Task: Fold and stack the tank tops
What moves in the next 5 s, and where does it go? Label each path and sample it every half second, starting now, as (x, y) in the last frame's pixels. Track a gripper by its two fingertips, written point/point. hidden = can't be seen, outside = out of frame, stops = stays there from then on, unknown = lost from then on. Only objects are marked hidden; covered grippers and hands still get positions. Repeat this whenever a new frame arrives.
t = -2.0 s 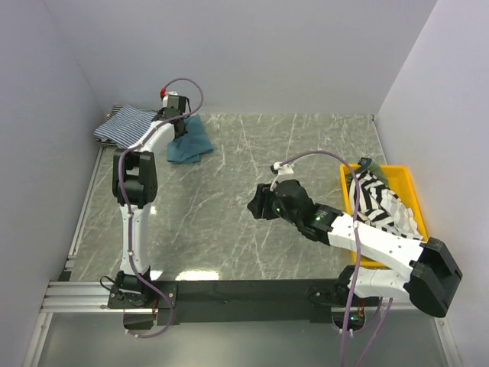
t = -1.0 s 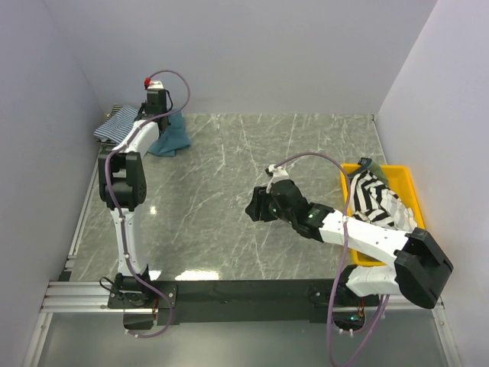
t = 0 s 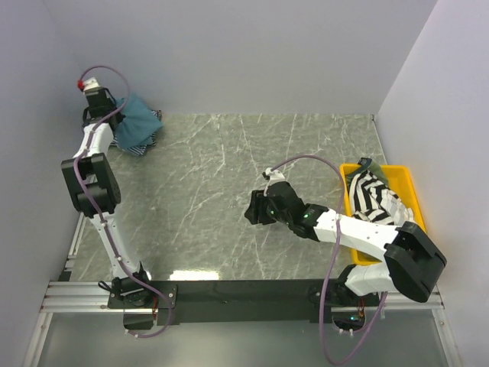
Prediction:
folded teal tank top: (134, 122) (127, 128) (123, 129) stops
black and white striped tank top: (381, 208) (381, 208) (381, 208) (381, 208) (381, 208) (380, 208) (379, 208) (378, 208) (361, 192) (329, 162) (262, 196)
robot's left gripper: (117, 116)/(117, 116) (109, 131)/(115, 126) (88, 130)/(97, 120) (107, 135)/(115, 126) (202, 144)/(213, 139) (235, 194)/(247, 196) (237, 206)/(248, 210) (234, 209)/(246, 214) (231, 204)/(243, 209) (202, 174)/(216, 174) (199, 179)/(213, 176)
robot's right gripper: (245, 214)/(257, 212) (245, 215)/(256, 213) (244, 215)/(255, 213) (245, 214)/(256, 212) (280, 187)/(294, 190) (360, 184)/(373, 197) (386, 204)/(395, 219) (389, 213)/(392, 217) (402, 183)/(402, 183) (310, 113)/(310, 113) (304, 126)/(311, 128)

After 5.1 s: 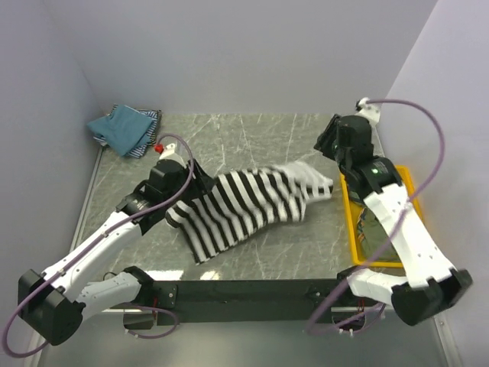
black and white striped tank top: (243, 206) (241, 216) (240, 215) (238, 214) (239, 212) (249, 211) (256, 212) stops
robot's left gripper: (201, 186)/(215, 181) (183, 209)/(192, 203) (185, 222)/(195, 215) (194, 188)/(200, 184) (186, 191)/(188, 189) (205, 228)/(207, 225) (181, 210)/(189, 203) (163, 226)/(174, 219) (168, 230)/(178, 222) (173, 228)/(180, 222) (182, 225)/(182, 225)
robot's right gripper: (318, 137)/(331, 143) (254, 220)/(269, 220) (290, 222)/(303, 228) (289, 215)/(302, 221) (275, 187)/(284, 190) (266, 154)/(276, 155) (281, 158)/(295, 161) (284, 253)/(296, 256) (286, 269)/(298, 273) (281, 273)/(290, 276) (290, 275)/(290, 275)

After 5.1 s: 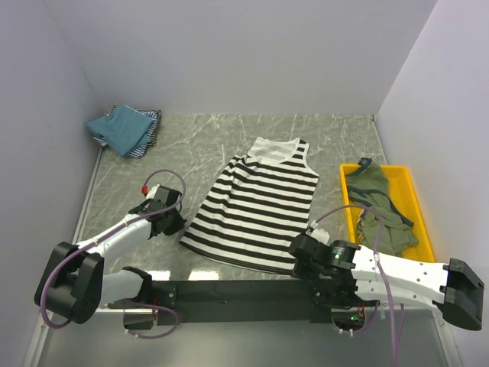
black and white striped tank top: (258, 211) (261, 209) (263, 208) (263, 205) (265, 182) (266, 143) (257, 128) (250, 91) (249, 112) (248, 165) (248, 177)
robot's left gripper: (182, 226)/(183, 226) (188, 238)/(198, 234) (192, 246)/(203, 242) (195, 247)/(195, 247) (199, 193)/(199, 193) (181, 88)/(181, 88) (174, 50)/(174, 50) (177, 24)/(177, 24) (183, 99)/(183, 99) (207, 200)/(207, 200) (194, 215)/(204, 207)
robot's right gripper: (293, 275)/(293, 275) (304, 270)/(304, 270) (305, 267)/(305, 267) (305, 264)/(305, 264) (310, 208)/(310, 208) (338, 90)/(338, 90) (341, 54)/(341, 54) (310, 32)/(310, 32) (304, 118)/(304, 118) (294, 212)/(295, 212) (288, 214)/(296, 218)

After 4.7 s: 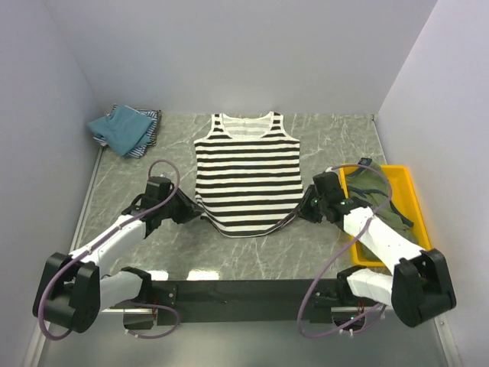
black and white striped tank top: (248, 176) (248, 178) (248, 178) (248, 178) (248, 180) (251, 185) (253, 190) (253, 190) (242, 193) (218, 201) (225, 200)
robot's left gripper: (201, 212)/(203, 210) (185, 181)/(193, 174) (185, 141)/(191, 136) (186, 139)/(192, 134) (188, 139)/(193, 134) (186, 169)/(192, 162) (184, 169)/(190, 162) (186, 169)/(190, 165) (183, 166)/(183, 166) (160, 164)/(160, 164) (195, 152)/(195, 152)
robot's right gripper: (293, 212)/(298, 215) (268, 217)/(278, 219) (190, 217)/(198, 215) (185, 234)/(193, 231) (192, 232)/(192, 232) (215, 253)/(215, 253) (215, 257)/(215, 257) (214, 256)/(214, 256) (210, 256)/(210, 256) (186, 263)/(186, 263) (213, 262)/(213, 262)

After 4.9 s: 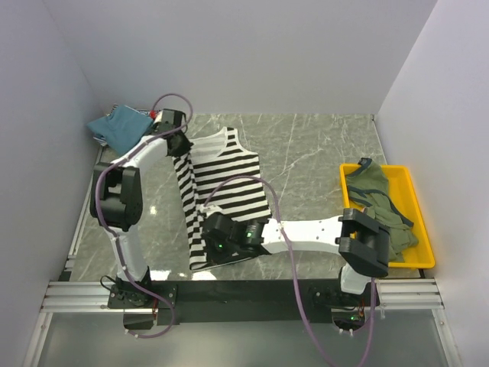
robot's left gripper: (188, 151)/(188, 151) (204, 159)/(204, 159) (206, 155)/(206, 155) (207, 153)/(215, 149) (240, 132)/(249, 129) (249, 147)/(258, 146) (258, 144)/(266, 145) (255, 152)/(263, 154) (256, 153)/(260, 154) stops
robot's right gripper: (208, 261)/(208, 261) (218, 264)/(218, 264) (227, 260)/(227, 260) (233, 258)/(243, 256) (284, 231)/(293, 235) (287, 241)/(295, 245) (284, 240)/(292, 244) (283, 240)/(291, 244) (283, 240)/(290, 244) (281, 243)/(290, 247) (283, 246)/(283, 246)

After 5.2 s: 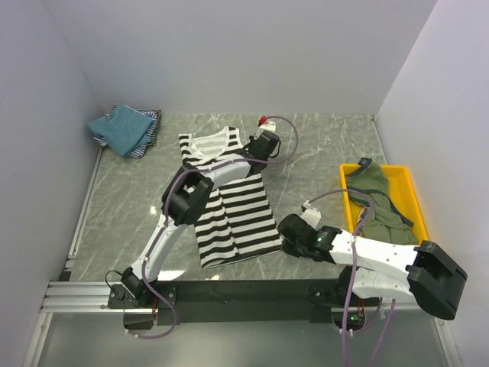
black and white striped tank top: (228, 198) (223, 199) (217, 200) stops
robot's left gripper: (256, 152)/(256, 152) (237, 142)/(237, 142) (212, 159)/(212, 159) (209, 156)/(209, 156) (207, 157)/(207, 157) (204, 160)/(210, 157) (197, 158)/(205, 153) (192, 225)/(201, 219) (187, 257)/(196, 250) (189, 268)/(199, 259) (194, 269)/(202, 263)
robot's right gripper: (283, 247)/(283, 247) (266, 242)/(266, 242) (244, 251)/(244, 251) (238, 253)/(238, 253) (233, 257)/(233, 257) (227, 261)/(232, 259) (241, 234)/(250, 234) (251, 255)/(261, 254) (246, 258)/(256, 258) (245, 257)/(255, 258) (240, 256)/(249, 257)

